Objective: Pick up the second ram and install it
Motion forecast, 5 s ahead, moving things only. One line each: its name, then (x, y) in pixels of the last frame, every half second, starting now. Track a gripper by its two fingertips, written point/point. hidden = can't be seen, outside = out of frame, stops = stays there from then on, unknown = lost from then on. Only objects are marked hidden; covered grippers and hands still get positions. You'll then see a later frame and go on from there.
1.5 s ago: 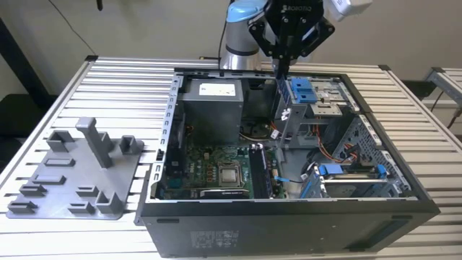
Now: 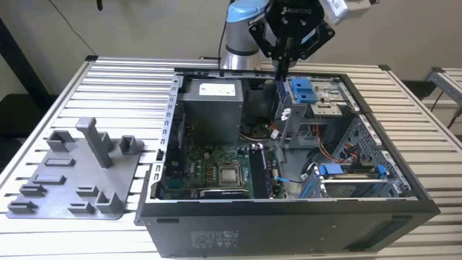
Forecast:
RAM stick: (283, 94) (284, 96) (284, 99) (285, 102) (285, 105) (285, 105) (284, 106) (284, 107) (284, 110) (284, 113) (283, 116)
gripper: (280, 77)/(278, 77) (282, 79)/(280, 79) (284, 82)/(281, 82) (284, 86)/(282, 86) (284, 89)/(282, 89) (284, 90)/(282, 90) (284, 90)/(282, 90) (284, 91)/(281, 91) (283, 94)/(281, 94) (283, 97)/(280, 97) (282, 100)/(280, 100)

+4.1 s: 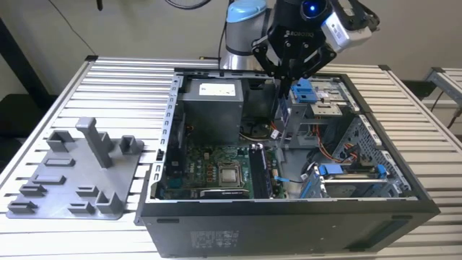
RAM stick: (284, 110) (284, 114) (283, 116) (282, 118) (281, 119) (280, 121) (279, 123) (279, 124) (279, 126) (279, 128) (278, 130)
gripper: (283, 94)/(281, 94) (283, 98)/(280, 98) (282, 100)/(280, 100) (280, 102)/(278, 102) (278, 105)/(276, 105) (278, 105)/(276, 105) (278, 106)/(276, 106) (278, 107)/(276, 107) (278, 110)/(276, 110) stops

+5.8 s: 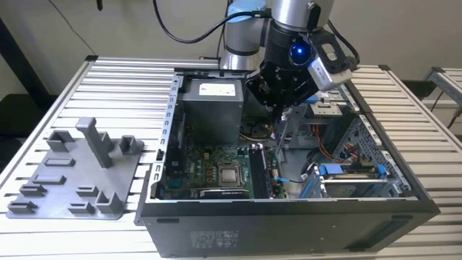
RAM stick: (277, 135) (276, 138) (275, 143) (274, 147) (272, 151) (271, 154) (270, 157) (268, 159) (268, 163) (267, 166) (267, 171)
gripper: (276, 118)/(274, 118) (275, 122)/(273, 122) (274, 125)/(272, 125) (274, 129)/(272, 129) (271, 133)/(269, 133) (269, 137)/(267, 137) (268, 140)/(266, 140) (267, 142)/(265, 142) (266, 145)/(264, 145) (265, 149)/(264, 149) (265, 154)/(263, 154)

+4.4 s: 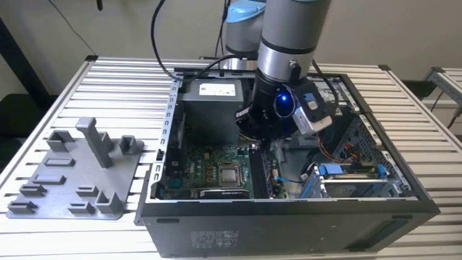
RAM stick: (267, 165) (267, 170) (266, 174) (266, 177) stops
gripper: (265, 148)/(264, 148) (265, 153)/(263, 153) (265, 158)/(263, 158) (265, 161)/(263, 161) stops

